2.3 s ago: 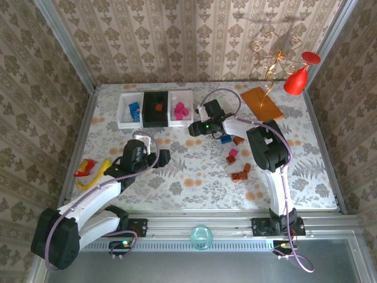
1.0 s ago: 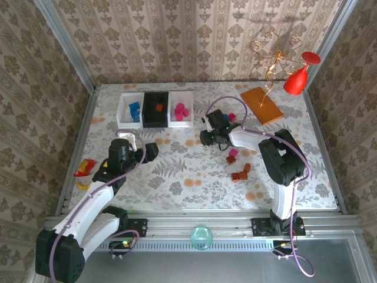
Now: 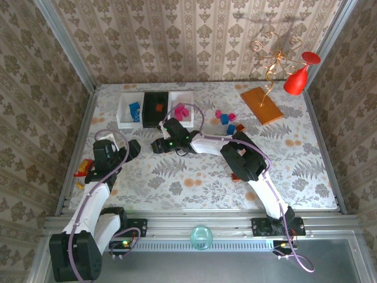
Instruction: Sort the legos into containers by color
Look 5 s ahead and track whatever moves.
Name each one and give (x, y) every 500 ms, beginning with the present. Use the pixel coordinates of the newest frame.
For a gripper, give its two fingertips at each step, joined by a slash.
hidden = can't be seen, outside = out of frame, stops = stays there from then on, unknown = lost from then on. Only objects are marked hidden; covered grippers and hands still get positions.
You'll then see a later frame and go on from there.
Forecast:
blue lego brick: hidden (153, 147) hidden hidden hidden hidden hidden hidden (130, 119) stops
robot's left gripper: (121, 150)/(136, 143) (139, 155)/(153, 151) (149, 148)/(161, 147) (148, 141)/(153, 141) (122, 115)/(128, 113) (120, 108)/(128, 105) (127, 107)/(140, 103) (152, 136)/(165, 134) (156, 143)/(169, 143) stops
robot's right gripper: (155, 147)/(162, 145) (179, 144)/(190, 142) (192, 147)/(205, 145) (194, 149)/(208, 147) (192, 150)/(208, 144) (199, 146)/(216, 141) (214, 139)/(232, 138) (215, 145)/(232, 144) (220, 163)/(238, 159) (220, 164)/(236, 161) (216, 163)/(226, 161)

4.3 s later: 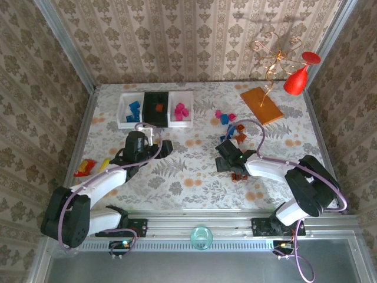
robot's left gripper: (157, 144)/(171, 143) (157, 144)/(170, 143) (155, 144)/(169, 144) (134, 143)/(150, 139) (133, 144)/(147, 139) (132, 150)/(147, 145) (150, 150)/(165, 149) (179, 151)/(193, 158) (193, 157)/(205, 169) (184, 150)/(199, 161) (179, 148)/(195, 158)
robot's right gripper: (222, 163)/(239, 160) (217, 164)/(228, 161) (214, 159)/(223, 157) (195, 145)/(201, 144) (164, 115)/(169, 114) (152, 105)/(161, 105) (180, 116)/(194, 114) (222, 164)/(240, 162) (229, 183)/(244, 182) (230, 180)/(242, 179) (229, 176)/(240, 176)

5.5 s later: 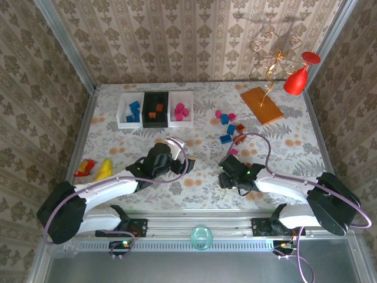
robot's left gripper: (176, 148)/(192, 158) (170, 145)/(186, 154) (140, 144)/(158, 144) (133, 145)/(152, 144) (134, 139)/(153, 138) (160, 131)/(177, 132) (181, 136)/(195, 144) (182, 136)/(196, 145) (180, 137)/(195, 146) (178, 136)/(193, 144) (156, 135)/(172, 137)
robot's right gripper: (223, 180)/(232, 179) (222, 178)/(229, 177) (189, 149)/(195, 148) (157, 122)/(163, 121) (154, 105)/(164, 103) (189, 117)/(204, 114) (226, 150)/(244, 147) (222, 151)/(240, 150) (218, 155)/(230, 153) (219, 157)/(226, 156) (202, 137)/(207, 137)

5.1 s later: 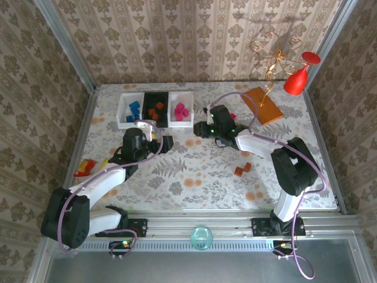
blue lego brick: hidden (226, 139) hidden hidden hidden hidden (203, 143) hidden hidden hidden hidden
robot's left gripper: (155, 135)/(171, 137) (155, 133)/(171, 135) (164, 135)/(179, 139) (182, 138)/(195, 147) (182, 138)/(195, 147) (174, 137)/(189, 144) (184, 140)/(200, 146) (196, 140)/(208, 145) (196, 141)/(204, 145) (137, 117)/(145, 115) (124, 110)/(132, 107)
robot's right gripper: (195, 129)/(201, 128) (180, 100)/(188, 100) (195, 114)/(210, 113) (216, 144)/(232, 142) (217, 141)/(232, 140) (205, 144)/(219, 142) (216, 143)/(231, 143) (234, 146)/(252, 147) (232, 148)/(249, 149) (225, 149)/(241, 149) (223, 151)/(239, 150)

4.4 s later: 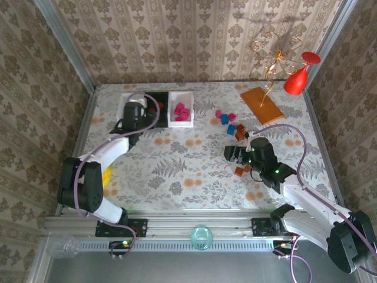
blue lego brick: hidden hidden (128, 119) (128, 119) (130, 118) (141, 119) stops
blue lego brick: hidden hidden hidden hidden (129, 116) (141, 117) stops
orange lego brick: hidden hidden (155, 117) (155, 117) (159, 117) (170, 117) stops
orange lego brick: (152, 112) (152, 112) (152, 112) (152, 112) (156, 112) (166, 111) stops
pink lego brick: (184, 116) (184, 116) (184, 116) (184, 116) (188, 115) (199, 115) stops
white and black three-bin container: (156, 110) (156, 110) (156, 110) (156, 110) (160, 110) (171, 109) stops
robot's left gripper: (146, 117)/(155, 116) (126, 113)/(134, 110) (119, 109)/(133, 103) (133, 128)/(147, 123) (136, 137)/(151, 134) (137, 141)/(152, 137) (141, 141)/(155, 138) (145, 143)/(160, 141) (165, 140)/(179, 141) (168, 137)/(183, 140) (170, 142)/(184, 146)
robot's right gripper: (227, 148)/(243, 149) (223, 151)/(239, 150) (209, 138)/(225, 138) (186, 112)/(201, 112) (194, 107)/(207, 108) (206, 108)/(219, 110) (219, 103)/(231, 104) (222, 109)/(231, 109) (223, 112)/(228, 112) (219, 105)/(223, 105) (196, 99)/(201, 99)

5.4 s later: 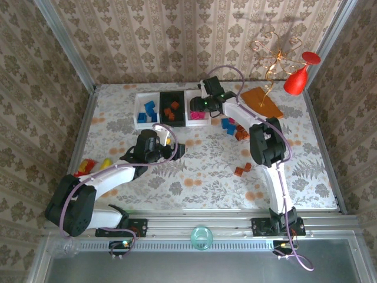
pink lego brick: (232, 119) (232, 119) (232, 119) (232, 119) (232, 119) (232, 119) hidden hidden hidden hidden (204, 106)
robot's left gripper: (170, 140)/(184, 145) (173, 140)/(187, 146) (174, 141)/(187, 146) (174, 140)/(187, 146) (174, 139)/(187, 145) (174, 139)/(187, 145) (169, 138)/(184, 143) (168, 137)/(183, 143) (176, 142)/(190, 149) (182, 145)/(195, 152) (186, 145)/(199, 153)
robot's right gripper: (193, 106)/(201, 106) (224, 104)/(235, 106) (229, 113)/(237, 114) (229, 115)/(238, 116) (230, 118)/(236, 119) (229, 117)/(234, 118) (201, 97)/(206, 97) (197, 95)/(206, 94) (220, 126)/(233, 125) (215, 139)/(227, 139) (215, 128)/(228, 129)

